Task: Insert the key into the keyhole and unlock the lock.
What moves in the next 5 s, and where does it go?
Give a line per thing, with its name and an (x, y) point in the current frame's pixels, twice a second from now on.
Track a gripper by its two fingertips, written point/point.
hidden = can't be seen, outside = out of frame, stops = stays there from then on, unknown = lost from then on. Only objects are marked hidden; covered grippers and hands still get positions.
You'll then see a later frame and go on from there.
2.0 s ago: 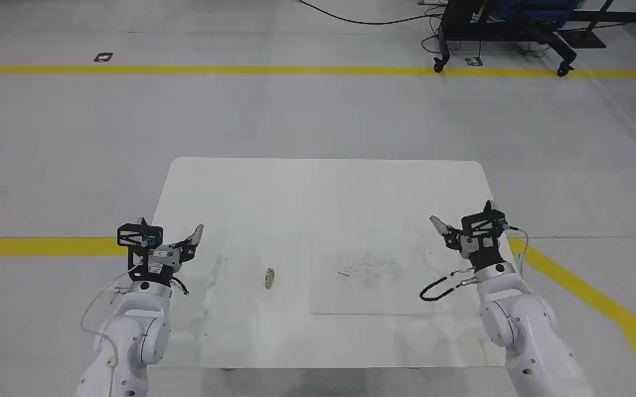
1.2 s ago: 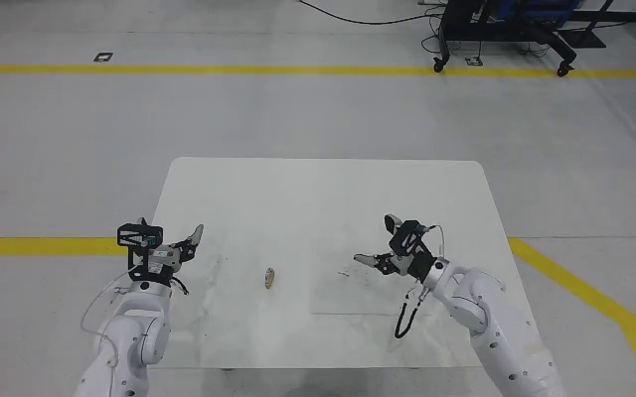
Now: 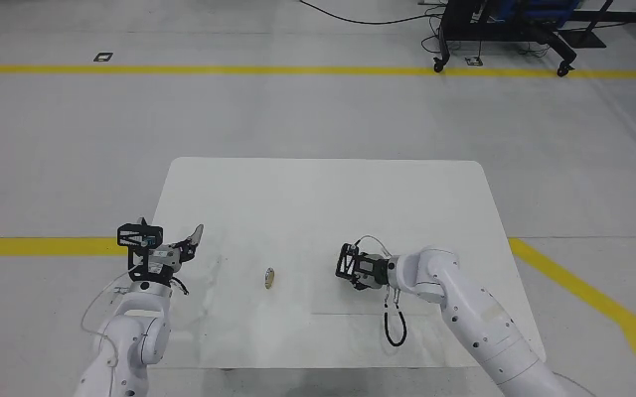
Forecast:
small silver key: hidden (340, 268) (349, 260) (348, 260) (352, 258) (354, 252) (358, 248) (360, 244) (345, 222) (339, 221) (330, 224)
clear plastic sheet: (371, 281) (369, 278) (375, 269) (375, 268) (377, 267) (377, 273) stops
robot's left gripper: (144, 220)/(207, 227) (144, 220)/(207, 227) (144, 220)/(207, 227) (226, 202)/(279, 237) (287, 209)/(325, 256) (290, 216)/(321, 261) (239, 181)/(295, 217) (237, 184)/(293, 217) (227, 185)/(269, 205) (283, 213)/(300, 223) (302, 219)/(312, 227)
robot's right gripper: (338, 274)/(340, 264) (339, 268)/(339, 268) (345, 254)/(345, 253) (344, 253)/(344, 253) (348, 251)/(348, 250) (348, 247)/(348, 247) (360, 241)/(361, 241) (360, 238)/(360, 238) (345, 209)/(345, 209) (338, 214)/(338, 213) (330, 212)/(330, 212)

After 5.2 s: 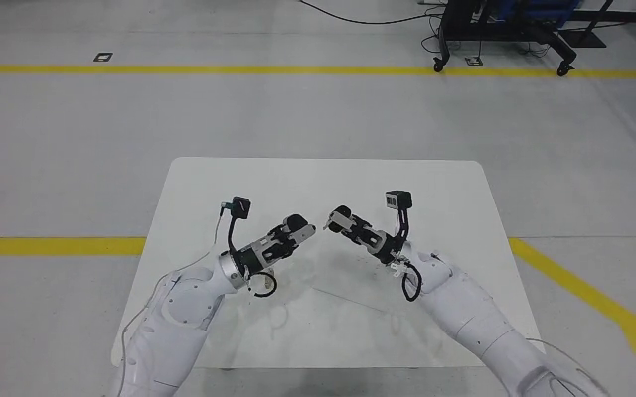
small silver key: (327, 225) (322, 227) (324, 225) (324, 225) (323, 224) (323, 222) (320, 228) (320, 237) (318, 239) (315, 237) (300, 219)
robot's left gripper: (306, 222)/(314, 229) (313, 230)/(321, 237) (301, 216)/(324, 249) (301, 211)/(325, 245) (292, 202)/(313, 226) (271, 193)/(296, 214) (295, 215)/(298, 223) (310, 231)/(317, 239) (316, 236)/(320, 241) (316, 236)/(316, 236) (289, 205)/(289, 205)
robot's right gripper: (330, 213)/(330, 213) (323, 216)/(322, 216) (330, 211)/(330, 211) (326, 215)/(326, 215) (324, 217)/(324, 217) (330, 215)/(329, 215) (323, 224)/(323, 224) (322, 233)/(322, 233) (322, 235)/(321, 235) (317, 236)/(317, 236) (333, 239)/(315, 233)

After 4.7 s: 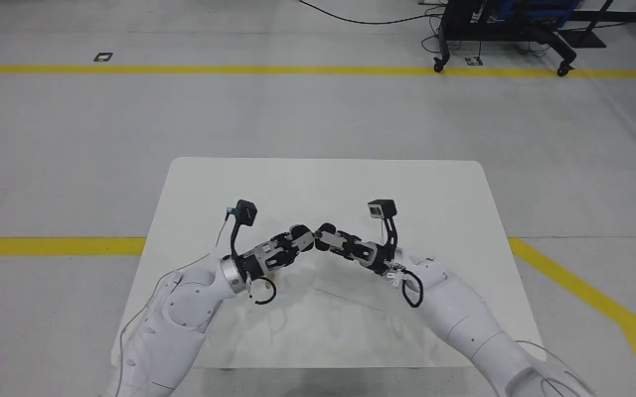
small silver key: (314, 235) (291, 208) (313, 246) (316, 252) (319, 258) (324, 261) (358, 242) (379, 232) stops
robot's left gripper: (314, 234)/(314, 234) (291, 207)/(291, 207) (313, 244)/(313, 245) (322, 259)/(322, 259) (323, 260)/(323, 260) (322, 258)/(322, 259) (304, 239)/(318, 264) (256, 218)/(286, 255) (240, 269)/(281, 309) (259, 266)/(283, 287) (267, 266)/(280, 277)
robot's right gripper: (321, 235)/(316, 233) (337, 240)/(316, 233) (329, 272)/(325, 253) (330, 268)/(327, 257) (326, 265)/(324, 257) (323, 264)/(323, 263) (370, 237)/(370, 236) (383, 233)/(383, 233) stops

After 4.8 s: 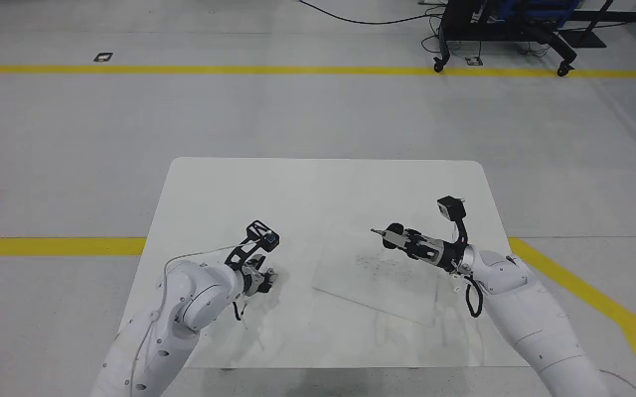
small silver key: (379, 232) (379, 232) (379, 232) (379, 232) (379, 232) (372, 225) (351, 211) (324, 215) (314, 226) (325, 222) (335, 217)
brass padlock: (269, 278) (270, 277) (271, 276) (275, 275) (286, 258) (300, 233) (308, 232) (305, 243) (299, 235) (305, 224) (311, 212)
robot's left gripper: (262, 264)/(281, 279) (273, 272)/(274, 273) (270, 277)/(271, 277) (271, 277)/(271, 278) (288, 245)/(288, 245) (294, 231)/(295, 231) (307, 227)/(307, 227) (310, 240)/(310, 240) (301, 224)/(302, 224) (308, 217)/(308, 217) (317, 205)/(317, 204)
robot's right gripper: (383, 233)/(383, 233) (383, 233)/(383, 233) (383, 233)/(383, 233) (383, 233)/(383, 233) (383, 233)/(383, 233) (379, 231)/(379, 231) (354, 209)/(354, 209) (326, 213)/(326, 213) (320, 224)/(320, 224) (325, 219)/(325, 219) (339, 218)/(339, 218)

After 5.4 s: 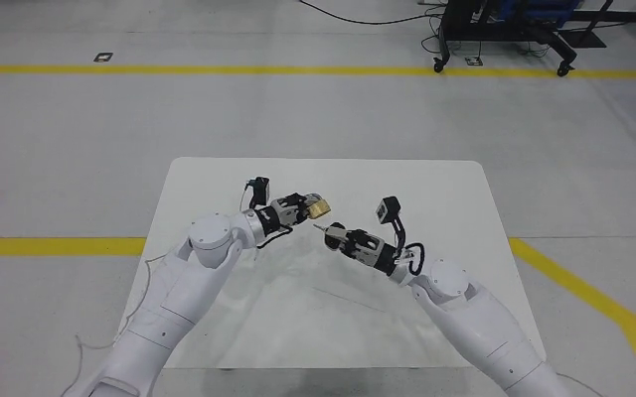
small silver key: (321, 228) (325, 233) (333, 229) (330, 222) (330, 220) stops
robot's right gripper: (325, 229)/(325, 229) (330, 234)/(330, 234) (337, 231)/(337, 231) (332, 224)/(332, 225) (332, 222)/(332, 223) (334, 220)/(334, 220) (336, 220)/(336, 220) (337, 216)/(337, 216) (337, 214)/(337, 214) (338, 210)/(338, 215) (339, 208)/(339, 220)

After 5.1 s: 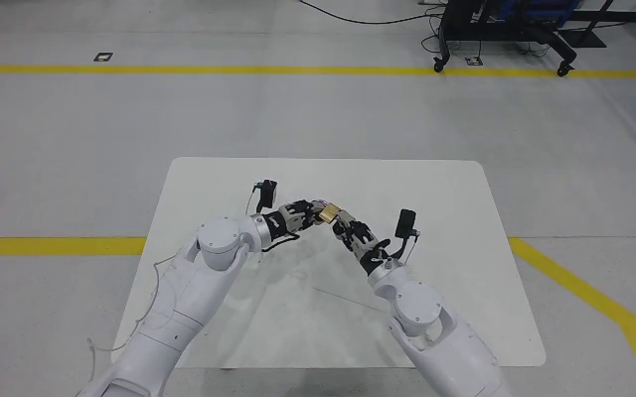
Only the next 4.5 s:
brass padlock: (328, 210) (326, 211) (329, 215) (328, 215) (329, 216) (331, 219) (329, 215) (319, 204) stops
robot's left gripper: (327, 205)/(327, 205) (325, 206)/(325, 205) (330, 210)/(330, 209) (329, 210)/(330, 210) (330, 210)/(330, 210) (331, 212)/(331, 212) (331, 211)/(331, 211) (323, 189)/(323, 189) (324, 195)/(324, 194) (326, 195)/(326, 194)
robot's right gripper: (340, 208)/(340, 220) (349, 216)/(349, 223) (347, 220)/(347, 220) (348, 219)/(349, 223) (347, 219)/(348, 228) (346, 222)/(346, 223) (346, 215)/(347, 223) (350, 206)/(350, 240) (340, 212)/(316, 250) (326, 217)/(315, 233)

